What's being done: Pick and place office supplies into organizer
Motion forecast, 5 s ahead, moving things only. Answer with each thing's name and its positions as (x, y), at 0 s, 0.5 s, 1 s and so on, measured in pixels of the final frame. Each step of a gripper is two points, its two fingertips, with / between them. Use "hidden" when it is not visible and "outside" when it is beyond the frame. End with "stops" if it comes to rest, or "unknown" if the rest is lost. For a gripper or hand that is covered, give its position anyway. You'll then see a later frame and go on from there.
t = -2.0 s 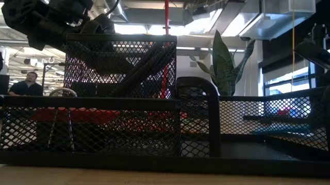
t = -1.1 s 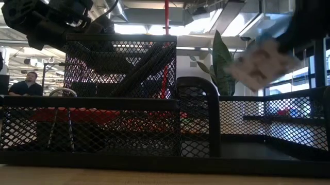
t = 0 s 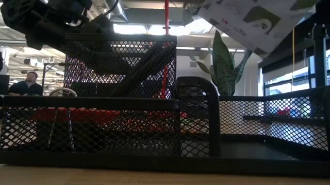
blue sticky note pad: (260, 5) (254, 54) (252, 81) (252, 93) (255, 101) (257, 121) (255, 146) stops
right gripper: (271, 0)/(276, 0) (263, 33)/(268, 36) (259, 54)/(263, 59) (256, 67)/(260, 71) (257, 72)/(264, 78) (258, 69)/(269, 77) (256, 66)/(269, 72) outside outside (260, 46)/(269, 44) (267, 87)/(274, 86)

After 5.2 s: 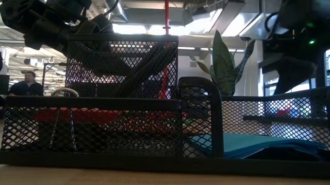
black binder clip: (266, 119) (266, 119) (266, 119) (266, 119) (266, 119) (267, 118) (270, 112) (276, 99) hidden hidden (148, 35)
potted snake plant: (224, 85) (224, 85) (221, 85) (217, 86) (214, 86) stops
right gripper: (271, 98)/(277, 95) (266, 108)/(272, 108) (263, 115)/(270, 116) (261, 120)/(269, 121) (260, 123)/(270, 124) (263, 121)/(270, 121) (266, 114)/(272, 115) (264, 82)/(270, 82) (228, 13)/(235, 16) (173, 5)/(182, 6) (141, 34)/(152, 37)

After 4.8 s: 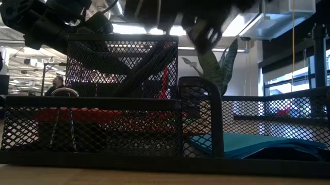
blue sticky note pad: (255, 146) (252, 144) (250, 143) (244, 142) (241, 142) stops
black binder clip: (150, 12) (145, 68) (143, 106) (140, 125) (137, 135) stops
left gripper: (127, 75)/(133, 71) (127, 75)/(133, 71) (127, 75)/(133, 71) (127, 75)/(133, 71) (127, 75)/(133, 71) (127, 75)/(133, 71) (126, 76)/(134, 71) (130, 75)/(139, 69) (138, 79)/(148, 74) (153, 97)/(163, 92) (162, 116)/(176, 112)
right gripper: (145, 13)/(157, 15) (133, 66)/(144, 69) (124, 96)/(134, 104) (125, 76)/(137, 81) (155, 25)/(166, 26) (197, 8)/(206, 9) (216, 45)/(221, 47) (216, 65)/(220, 68) (216, 66)/(219, 69) (215, 70)/(219, 73) (216, 73)/(219, 76)

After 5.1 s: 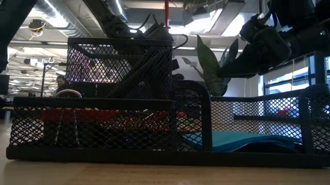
blue sticky note pad: (241, 142) (241, 142) (241, 142) (241, 142) (247, 144) (251, 145) stops
left gripper: (163, 120)/(178, 116) (163, 124)/(178, 121) (163, 126)/(179, 123) (166, 125)/(181, 123) (170, 125)/(184, 123) (171, 126)/(186, 123) (174, 93)/(188, 89) (156, 66)/(168, 62) (143, 44)/(151, 41) (128, 52)/(135, 48) (122, 64)/(128, 60)
right gripper: (216, 73)/(220, 77) (216, 74)/(220, 77) (216, 75)/(220, 78) (217, 76)/(221, 79) (221, 79)/(224, 82) (223, 87)/(227, 90) (217, 71)/(221, 74) (206, 40)/(210, 43) (202, 33)/(215, 34) (191, 56)/(210, 62) (186, 74)/(209, 83)

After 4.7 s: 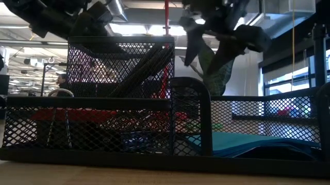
left gripper: (123, 55)/(129, 52) (121, 69)/(127, 66) (121, 69)/(127, 66) (121, 69)/(127, 66) (121, 69)/(127, 66) (121, 69)/(127, 66) (121, 69)/(127, 66) (120, 70)/(126, 67) (120, 71)/(126, 68) stops
right gripper: (186, 65)/(208, 73) (186, 79)/(209, 90) (187, 79)/(210, 89) (189, 101)/(211, 107) (189, 116)/(210, 122) (187, 121)/(207, 126) (186, 117)/(202, 121) (186, 116)/(201, 120) (187, 120)/(202, 123) (188, 124)/(203, 127) (188, 125)/(204, 127)

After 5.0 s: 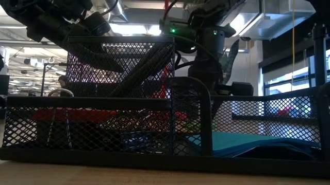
right gripper: (188, 125)/(204, 127) (191, 125)/(206, 127) (193, 125)/(206, 127) (189, 120)/(199, 123) (189, 121)/(199, 124) (189, 122)/(202, 125) (188, 124)/(206, 126) (185, 119)/(200, 122) (186, 126)/(202, 128) stops

